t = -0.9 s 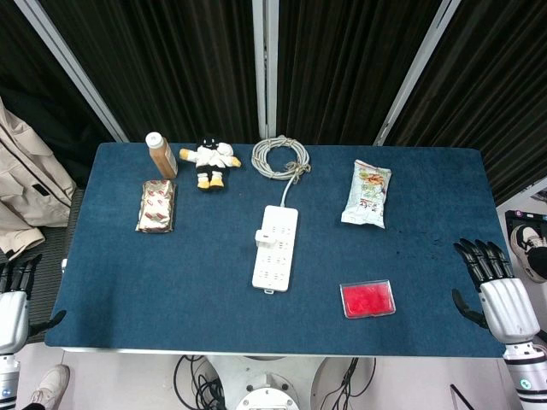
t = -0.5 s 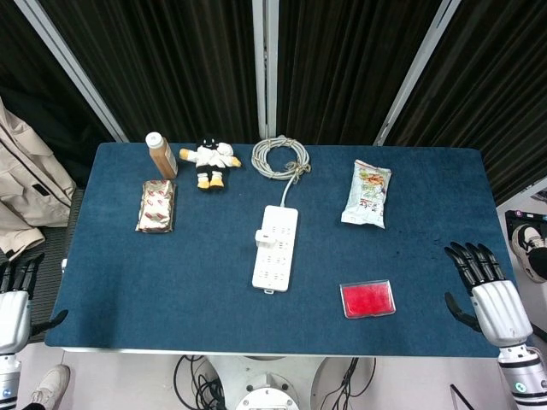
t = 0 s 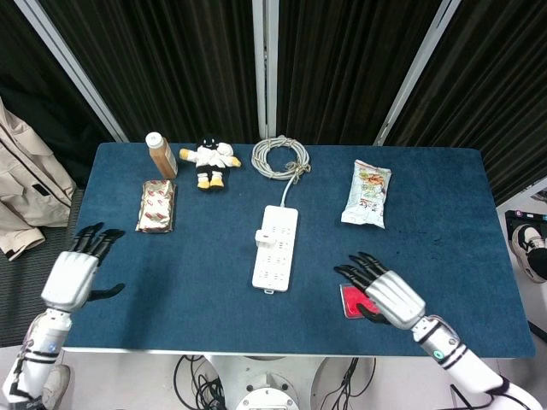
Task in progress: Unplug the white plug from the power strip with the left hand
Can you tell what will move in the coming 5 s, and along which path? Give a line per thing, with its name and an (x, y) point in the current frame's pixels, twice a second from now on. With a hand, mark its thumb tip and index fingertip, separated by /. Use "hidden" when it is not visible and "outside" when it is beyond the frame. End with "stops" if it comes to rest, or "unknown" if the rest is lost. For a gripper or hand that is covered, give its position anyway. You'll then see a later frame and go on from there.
white plug: (266, 238) (266, 238) (266, 238) (266, 238) (266, 238) (267, 238) (265, 237) (263, 235) (263, 235) (267, 233) (264, 225)
left robot hand: (124, 285)/(124, 232) (219, 255)/(241, 219) (254, 253)/(279, 220) (263, 249)/(284, 224) (265, 247)/(278, 230) (267, 248)/(277, 231) (266, 246)/(274, 230) (265, 245)/(271, 229) (265, 244)/(272, 228) (267, 241)/(274, 226) (262, 234)/(269, 218)
right robot hand: (357, 305)/(334, 268) (295, 302)/(271, 280) (291, 302)/(272, 283) stops

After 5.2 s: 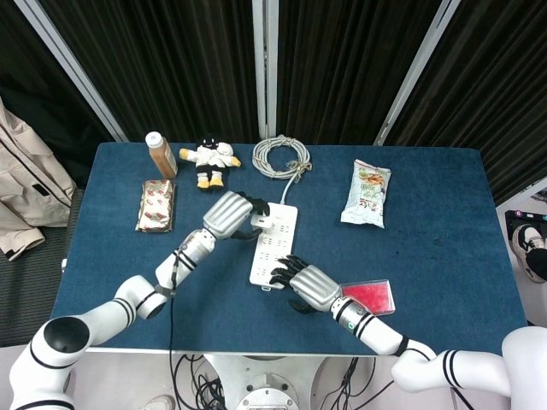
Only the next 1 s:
white plug: (262, 222) (231, 220) (222, 220)
left robot hand: (261, 231)/(268, 214) (228, 225)/(238, 203) (159, 225)/(165, 173)
right robot hand: (289, 300)/(270, 282) (296, 296)/(275, 275) (363, 263)/(346, 227)

